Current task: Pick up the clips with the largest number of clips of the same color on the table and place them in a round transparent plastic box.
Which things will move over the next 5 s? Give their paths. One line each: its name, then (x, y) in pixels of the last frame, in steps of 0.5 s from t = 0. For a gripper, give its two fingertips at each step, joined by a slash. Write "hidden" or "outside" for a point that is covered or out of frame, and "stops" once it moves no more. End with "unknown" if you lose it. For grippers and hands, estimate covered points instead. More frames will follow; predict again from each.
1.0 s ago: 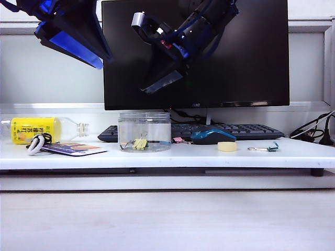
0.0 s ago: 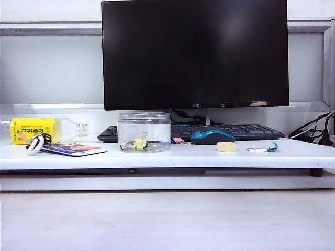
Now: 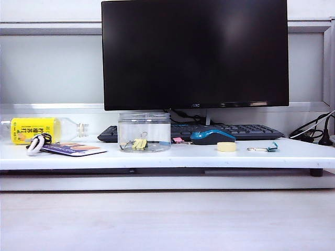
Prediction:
robot's right gripper: outside outside outside outside outside outside (320, 64)/(321, 64) (320, 89)/(321, 90) (329, 127)/(330, 127) outside outside

